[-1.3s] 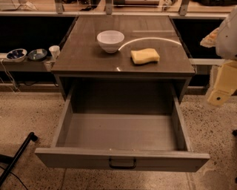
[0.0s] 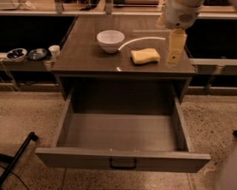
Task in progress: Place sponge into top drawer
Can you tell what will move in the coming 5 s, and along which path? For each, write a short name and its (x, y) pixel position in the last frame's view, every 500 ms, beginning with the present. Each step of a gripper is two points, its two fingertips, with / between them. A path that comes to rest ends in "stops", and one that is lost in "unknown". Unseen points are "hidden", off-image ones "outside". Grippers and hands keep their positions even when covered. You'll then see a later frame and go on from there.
yellow sponge: (145, 56) (145, 56) (145, 56) (143, 58) (141, 53) (140, 50) (141, 57) (141, 63) (135, 85) (125, 109) (121, 119)
robot gripper: (156, 25)/(170, 66) (146, 33)/(156, 67) (144, 45)/(150, 72) (142, 52)/(146, 69) (140, 50)/(144, 62) (140, 47)/(143, 60) (141, 53)/(144, 67) (141, 59)/(144, 74) (135, 81)/(137, 95) (125, 105)/(127, 118) (120, 115)/(121, 128)

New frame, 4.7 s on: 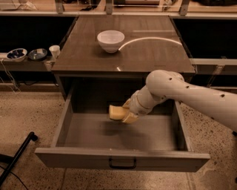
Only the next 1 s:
yellow sponge: (122, 113) (121, 121) (120, 127)
robot gripper: (122, 109)/(124, 122) (121, 114)/(122, 130) (121, 109)/(123, 138)

